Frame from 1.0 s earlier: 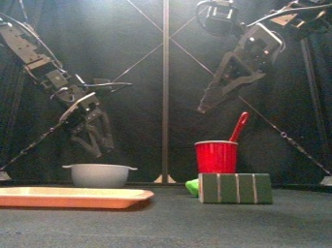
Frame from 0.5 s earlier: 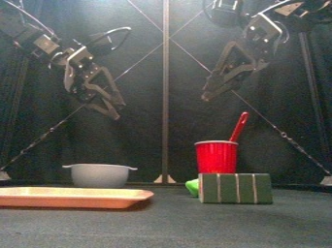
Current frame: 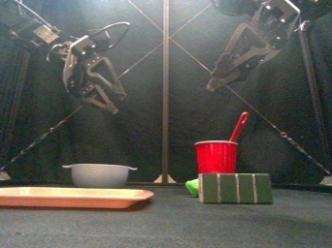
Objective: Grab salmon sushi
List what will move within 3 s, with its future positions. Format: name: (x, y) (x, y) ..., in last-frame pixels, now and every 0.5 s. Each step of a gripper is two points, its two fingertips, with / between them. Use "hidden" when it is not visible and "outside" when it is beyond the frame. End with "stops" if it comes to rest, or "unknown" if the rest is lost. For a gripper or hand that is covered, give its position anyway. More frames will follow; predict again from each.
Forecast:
left gripper: (115, 112)/(123, 97) (97, 130)/(109, 124) (95, 149)/(104, 147) (94, 161)/(103, 159) (93, 170)/(104, 168) (94, 176)/(105, 174) (97, 178)/(106, 177)
right gripper: (211, 91)/(208, 88) (212, 90)/(209, 87) (212, 92)/(209, 89) (213, 93)/(209, 91) (214, 95)/(211, 93) stops

